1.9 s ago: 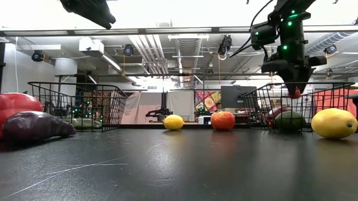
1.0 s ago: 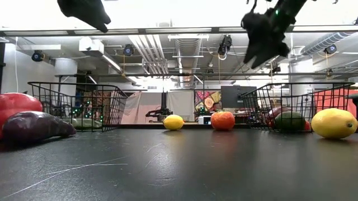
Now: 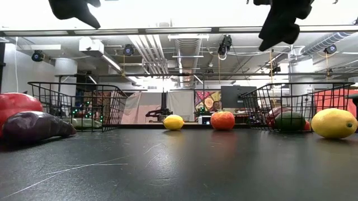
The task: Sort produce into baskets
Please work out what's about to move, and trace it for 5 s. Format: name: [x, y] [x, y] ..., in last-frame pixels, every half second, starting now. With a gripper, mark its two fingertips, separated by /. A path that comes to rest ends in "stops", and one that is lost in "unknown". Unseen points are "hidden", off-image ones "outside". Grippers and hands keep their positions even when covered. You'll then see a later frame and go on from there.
yellow lemon: [334, 123] [334, 123] [334, 123] [334, 123] [335, 123] [337, 120] [279, 72] [234, 44] [266, 70] [271, 87] [273, 95]
left gripper: [99, 6]/[99, 28] [110, 10]/[110, 25] [115, 14]/[115, 23] [114, 17]/[113, 25] [114, 19]/[113, 26] [114, 23]/[112, 29] [114, 25]/[111, 32] stops
right gripper: [260, 37]/[261, 50] [310, 64]/[319, 71] [332, 85]/[344, 87] [324, 97]/[338, 97] [322, 122]/[343, 117] [322, 127]/[343, 119] [265, 76]/[287, 70] [222, 47]/[241, 44] [258, 74]/[274, 72] [262, 90]/[276, 88] [265, 98]/[278, 95]

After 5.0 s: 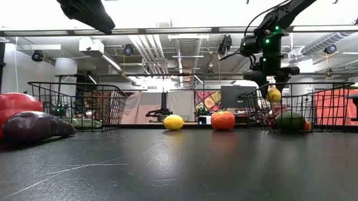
yellow lemon: [273, 95] [272, 103] [265, 116] [263, 117] [261, 119] stops
purple eggplant: [36, 127] [36, 127] [36, 127] [36, 127] [36, 127] [36, 127] [36, 127] [45, 121] [76, 88] [102, 44] [93, 62]
left gripper: [114, 27]/[111, 34] [114, 27]/[111, 34] [114, 27]/[111, 34] [89, 47]/[93, 50] [65, 67]/[75, 67] [46, 89]/[62, 87] [52, 114]/[67, 121] [56, 122]/[67, 133] [87, 94]/[92, 100] [102, 43]/[113, 46] [95, 65]/[102, 67]
right gripper: [265, 98]/[278, 95] [264, 106]/[278, 103] [262, 104]/[278, 103] [251, 85]/[265, 87] [241, 67]/[252, 72] [233, 51]/[241, 60] [232, 53]/[240, 61] [234, 57]/[242, 64] [235, 56]/[243, 64] [234, 46]/[242, 59] [232, 42]/[240, 56]

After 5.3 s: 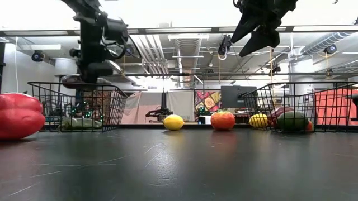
purple eggplant: [85, 83] [88, 92] [84, 114] [83, 120] stops
left gripper: [87, 89]/[91, 91] [92, 98]/[96, 99] [93, 100]/[99, 102] [104, 75]/[112, 78] [110, 43]/[112, 49] [115, 17]/[109, 27] [111, 15]/[107, 26] [108, 19]/[104, 27] [107, 22]/[102, 29] stops
right gripper: [232, 42]/[240, 56] [231, 42]/[240, 56] [231, 42]/[240, 56] [226, 33]/[235, 46] [216, 30]/[226, 42] [204, 36]/[214, 42] [213, 57]/[219, 59] [217, 68]/[223, 69] [220, 80]/[224, 81] [221, 94]/[225, 95] [222, 107]/[224, 108]

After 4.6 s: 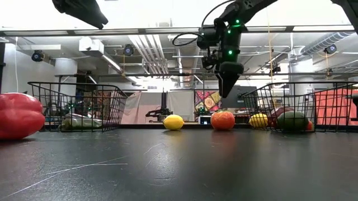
orange fruit: [223, 121] [223, 121] [223, 121] [223, 121] [223, 121] [223, 121] [223, 121] [223, 121] [223, 119] [225, 85] [257, 72]
right gripper: [221, 96]/[224, 98] [222, 109]/[224, 111] [220, 112]/[221, 112] [219, 112]/[220, 112] [219, 112]/[221, 112] [220, 113]/[222, 114] [221, 118]/[222, 120] [220, 119]/[221, 121] [222, 117]/[223, 119] [223, 84]/[230, 82] [250, 72]/[264, 69]

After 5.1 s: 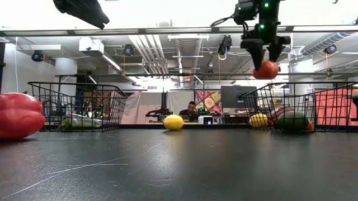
orange fruit: [265, 70] [275, 85] [284, 97] [285, 98] hidden hidden hidden hidden hidden hidden hidden
left gripper: [108, 23]/[103, 29] [108, 23]/[103, 29] [109, 22]/[104, 28] [109, 22]/[104, 28] [109, 21]/[104, 28] [110, 21]/[105, 27] [109, 24]/[103, 32] [92, 48]/[89, 57] [24, 69]/[37, 63] [13, 60]/[35, 62] [18, 69]/[38, 73]
right gripper: [257, 70]/[272, 67] [266, 86]/[282, 82] [274, 98]/[291, 94] [273, 99]/[291, 95] [270, 98]/[288, 95] [267, 98]/[285, 95] [253, 83]/[270, 86] [228, 59]/[242, 67] [221, 54]/[234, 62] stops

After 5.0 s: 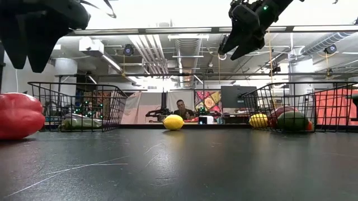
left gripper: [18, 69]/[38, 73] [22, 68]/[42, 74] [27, 68]/[49, 72] [20, 73]/[44, 76] [0, 84]/[25, 90] [0, 96]/[23, 106] [0, 104]/[21, 115] [3, 105]/[23, 115] [11, 100]/[30, 107] [5, 102]/[30, 110] [2, 104]/[27, 114]

